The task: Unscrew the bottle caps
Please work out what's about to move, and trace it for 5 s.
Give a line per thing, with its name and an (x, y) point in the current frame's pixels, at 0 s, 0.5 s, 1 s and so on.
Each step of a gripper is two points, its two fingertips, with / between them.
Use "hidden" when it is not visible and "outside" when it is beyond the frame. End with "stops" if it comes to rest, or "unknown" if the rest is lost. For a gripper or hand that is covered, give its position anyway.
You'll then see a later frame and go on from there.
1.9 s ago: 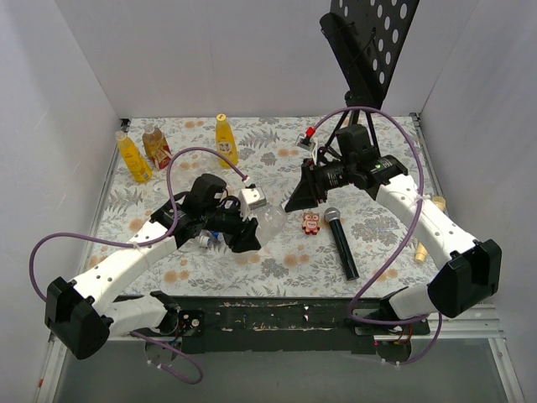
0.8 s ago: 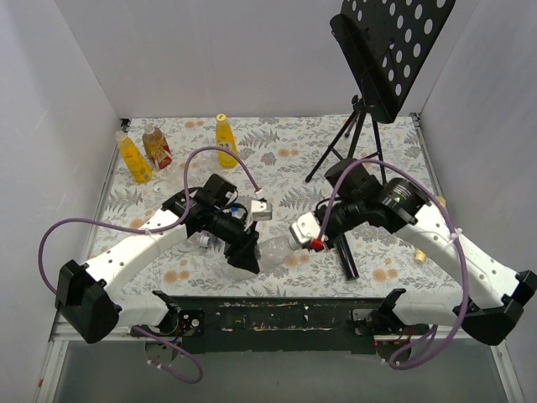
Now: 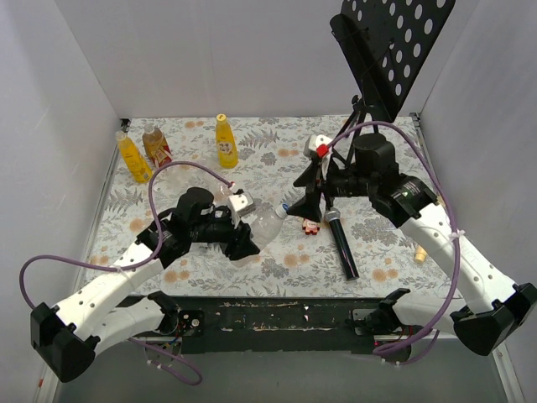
clear plastic bottle: (258, 235) (258, 218) (262, 212) (264, 211) (264, 210) (261, 214) (258, 217) (253, 220) (250, 217) stops
blue and white bottle cap: (284, 209) (267, 177) (265, 170) (265, 168) (265, 167) (265, 173) (265, 179) (266, 182) (258, 178) (250, 174) (248, 174)
robot's left gripper: (254, 238)/(260, 250) (259, 221)/(267, 228) (264, 217)/(272, 222) (265, 216)/(274, 221) (261, 210)/(277, 219) (275, 198)/(283, 202) (270, 214)/(271, 220) (266, 215)/(266, 223) (257, 211)/(260, 218) (256, 204)/(261, 209) (257, 203)/(261, 208)
robot's right gripper: (285, 211)/(291, 185) (254, 183)/(263, 172) (248, 169)/(255, 163) (248, 167)/(251, 164) (248, 168)/(252, 165) (250, 168)/(253, 165) (247, 188)/(245, 183) (255, 194)/(241, 172) (247, 175)/(254, 163) (240, 178)/(244, 174) (239, 178)/(242, 173)

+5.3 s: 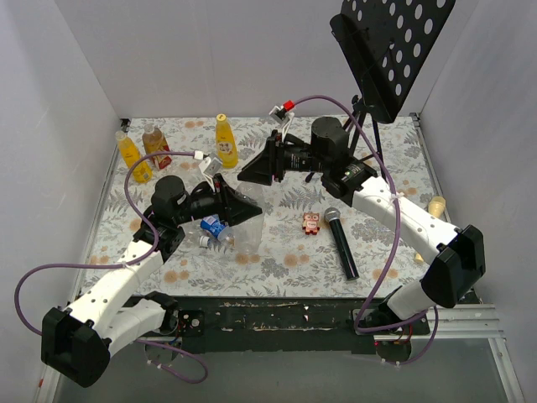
clear plastic bottle: (248, 215) (249, 214) (249, 218) (249, 217) (248, 211) (247, 208) (246, 205) (246, 204) (247, 203) (245, 220) (239, 219)
blue and white bottle cap: (248, 174) (247, 172) (245, 177) (251, 181) (257, 176) (247, 168) (242, 164) (241, 163) (239, 161) (245, 186) (246, 186)
robot's left gripper: (257, 203)/(262, 209) (258, 202)/(262, 207) (259, 205)/(262, 210) (264, 217)/(258, 227) (262, 202)/(262, 212) (254, 196)/(258, 204) (253, 191)/(258, 198) (253, 191)/(258, 197) (252, 189)/(258, 194) (258, 208)/(256, 219) (255, 202)/(255, 214)
robot's right gripper: (238, 175)/(242, 169) (236, 172)/(240, 166) (235, 175)/(237, 171) (253, 225)/(227, 204) (261, 170)/(252, 145) (234, 171)/(242, 158) (230, 168)/(237, 159) (230, 163)/(234, 157) (229, 160)/(233, 155) (230, 192)/(225, 185) (238, 188)/(226, 162)

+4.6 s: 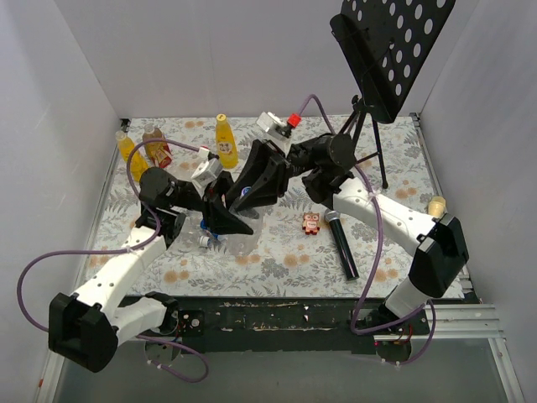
clear plastic bottle: (245, 224) (238, 218) (232, 219) (232, 226) (231, 227) (231, 228) (233, 240) (235, 248) (237, 241) stops
blue and white bottle cap: (246, 192) (247, 184) (247, 185) (254, 190) (255, 193) (255, 195) (258, 211) (261, 221) (263, 212) stops
robot's left gripper: (258, 215)/(254, 228) (253, 204)/(254, 215) (238, 208)/(244, 217) (243, 216)/(249, 225) (242, 218)/(248, 227) (242, 217)/(248, 227) (245, 226)/(248, 236) (252, 248)/(252, 259) (250, 233)/(253, 243) (252, 231)/(255, 241) (253, 229)/(256, 239)
robot's right gripper: (233, 207)/(226, 198) (237, 178)/(229, 150) (251, 194)/(252, 174) (249, 199)/(251, 185) (250, 199)/(251, 190) (251, 202)/(251, 193) (254, 212)/(252, 206) (265, 239)/(259, 232) (270, 224)/(265, 202) (264, 216)/(266, 202) (263, 215)/(263, 208)

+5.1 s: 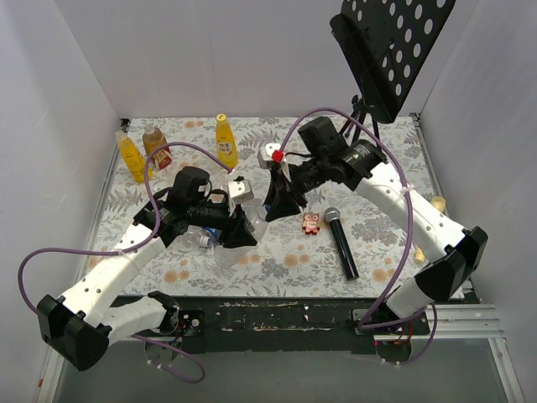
robot's left gripper: (254, 231)/(257, 241) (251, 245)/(253, 255) (252, 236)/(255, 246) (253, 234)/(256, 244) (254, 232)/(256, 243) (254, 236)/(256, 247) (253, 234)/(255, 245) (253, 231)/(256, 242) (256, 234)/(258, 246) stops
robot's right gripper: (264, 218)/(262, 210) (265, 236)/(257, 225) (274, 214)/(269, 189) (262, 217)/(262, 204) (264, 220)/(260, 212) (266, 232)/(253, 207) (273, 211)/(273, 187) (256, 217)/(257, 211) (264, 229)/(258, 220) (273, 224)/(264, 196) (267, 217)/(267, 199)

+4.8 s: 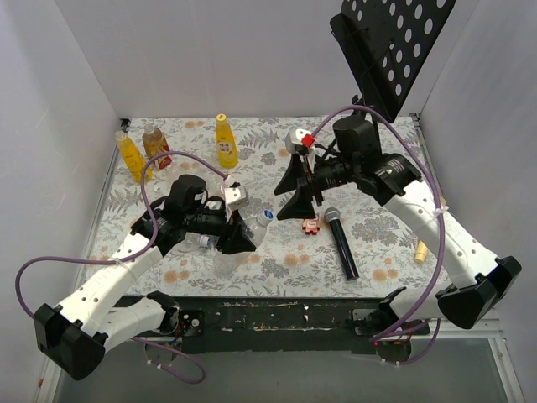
robot's right gripper: (276, 215)/(274, 192) (262, 216)/(262, 213) (272, 226)/(265, 217) (271, 231)/(265, 222) (273, 232)/(264, 217) (275, 221)/(271, 197) (263, 221)/(265, 206) (267, 218)/(264, 211) (272, 224)/(266, 216) (275, 230)/(263, 205) (267, 215)/(272, 194)

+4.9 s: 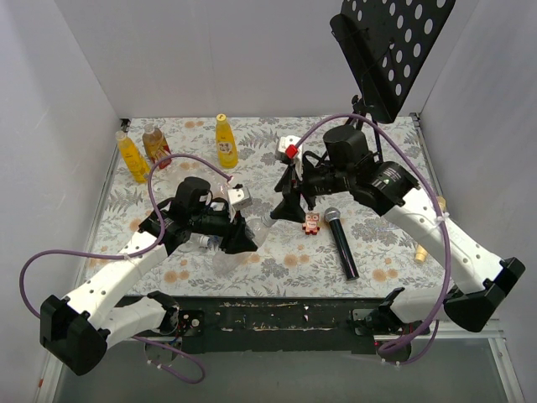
clear plastic bottle: (240, 244) (240, 243) (241, 242) (241, 242) (241, 246) (241, 247) (240, 247) (242, 245) (243, 240) (246, 251) (236, 234)
blue and white bottle cap: (270, 218) (270, 216) (271, 214) (271, 215) (271, 219) (271, 219) (270, 219) (272, 218) (273, 216) (280, 231) (280, 225)
robot's left gripper: (255, 238)/(258, 247) (254, 236)/(257, 246) (254, 236)/(257, 246) (255, 237)/(258, 247) (256, 236)/(258, 247) (255, 239)/(258, 249) (255, 239)/(258, 249) (256, 237)/(258, 248) (257, 234)/(259, 245) (260, 247)/(260, 257) (262, 258)/(261, 266)
robot's right gripper: (270, 215)/(273, 190) (264, 219)/(268, 207) (265, 217)/(266, 211) (272, 223)/(266, 216) (272, 223)/(267, 217) (276, 230)/(266, 208) (266, 222)/(269, 206) (269, 221)/(267, 215) (276, 218)/(270, 213) (283, 234)/(277, 231) (286, 242)/(282, 239)

